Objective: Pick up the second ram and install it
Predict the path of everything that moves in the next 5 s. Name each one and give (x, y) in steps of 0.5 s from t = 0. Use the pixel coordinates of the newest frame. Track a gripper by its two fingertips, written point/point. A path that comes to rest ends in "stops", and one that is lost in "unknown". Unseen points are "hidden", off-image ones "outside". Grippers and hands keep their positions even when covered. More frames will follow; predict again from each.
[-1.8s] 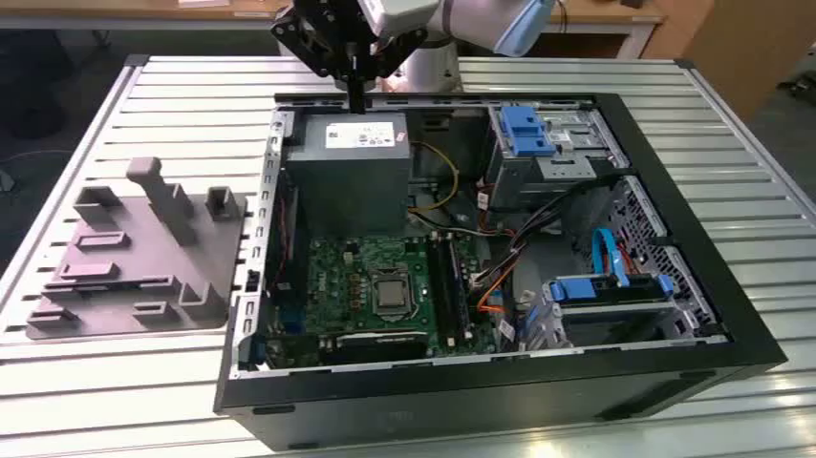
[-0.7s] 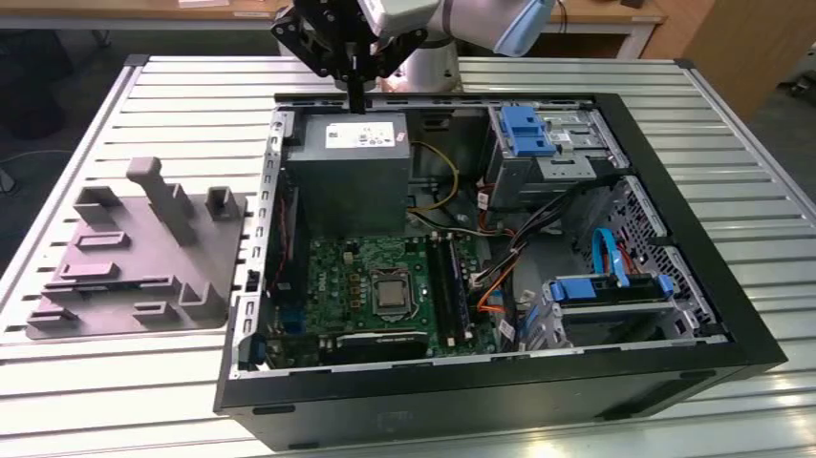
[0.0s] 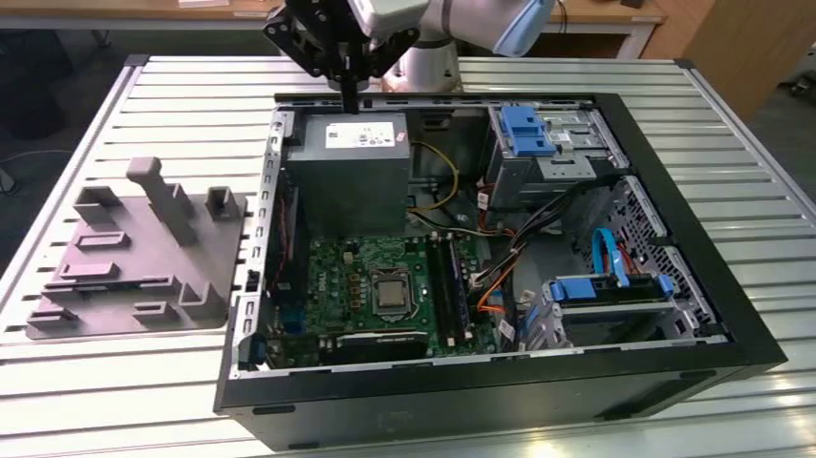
gripper: (350, 117)/(350, 117) (339, 117)/(339, 117) (326, 118)/(326, 118) (313, 118)/(312, 118) (298, 119)/(298, 119) (285, 120)/(285, 120) (269, 121)/(269, 121) (256, 121)/(256, 121) (243, 122)/(243, 122) (229, 123)/(229, 123) (217, 124)/(217, 124)

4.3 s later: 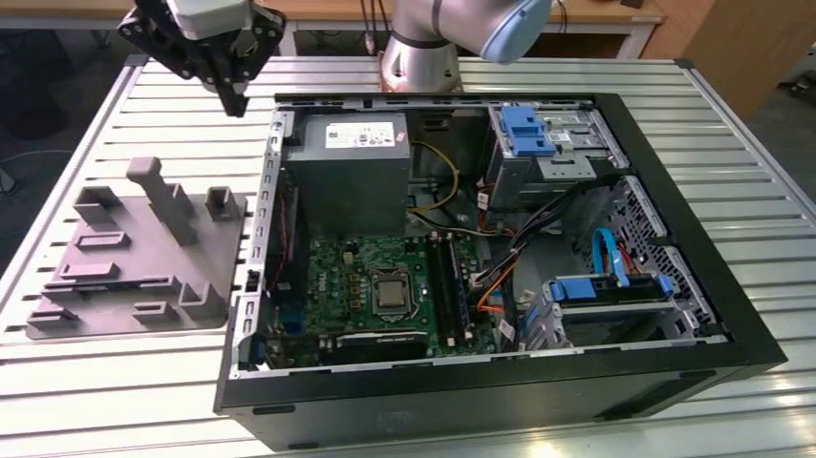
gripper: (235, 123)/(234, 123) (222, 124)/(222, 124) (209, 125)/(209, 125) (196, 125)/(196, 125) (184, 126)/(184, 126) (173, 127)/(173, 127) (162, 128)/(162, 128) (151, 129)/(151, 129) (139, 130)/(139, 130) (126, 131)/(126, 131) (112, 132)/(112, 132)

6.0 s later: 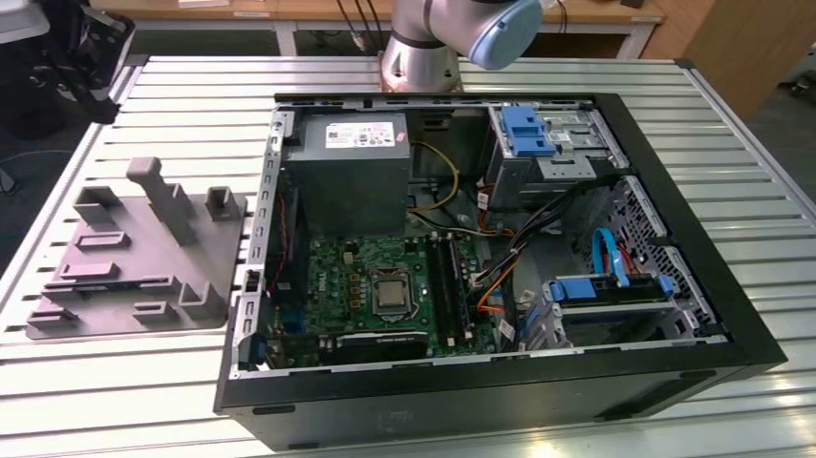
gripper: (105, 134)/(105, 134) (97, 139)/(97, 139) (92, 143)/(92, 143) (88, 146)/(87, 146) (84, 148)/(84, 148) (82, 149)/(82, 149) (81, 149)/(81, 149) (78, 150)/(78, 150) (74, 154)/(74, 155) (67, 162)/(67, 162) (59, 172)/(59, 172)

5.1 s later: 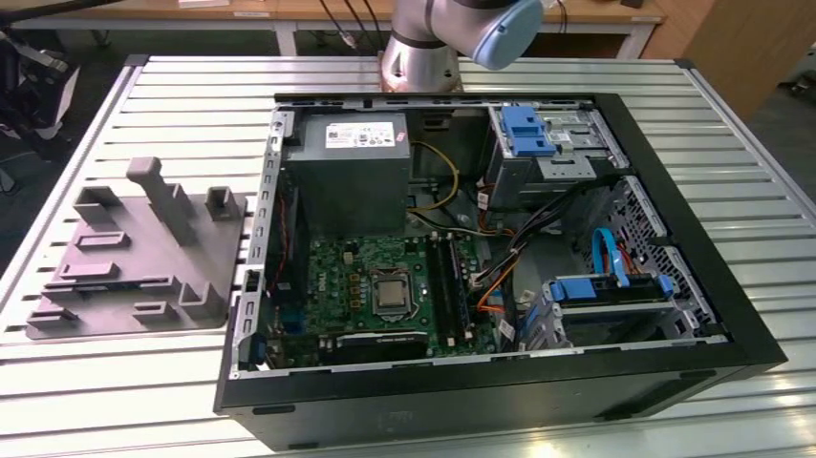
gripper: (57, 175)/(57, 175) (54, 188)/(54, 188) (55, 201)/(55, 201) (56, 215)/(56, 215) (60, 227)/(60, 227) (65, 234)/(65, 234) (71, 241)/(70, 241) stops

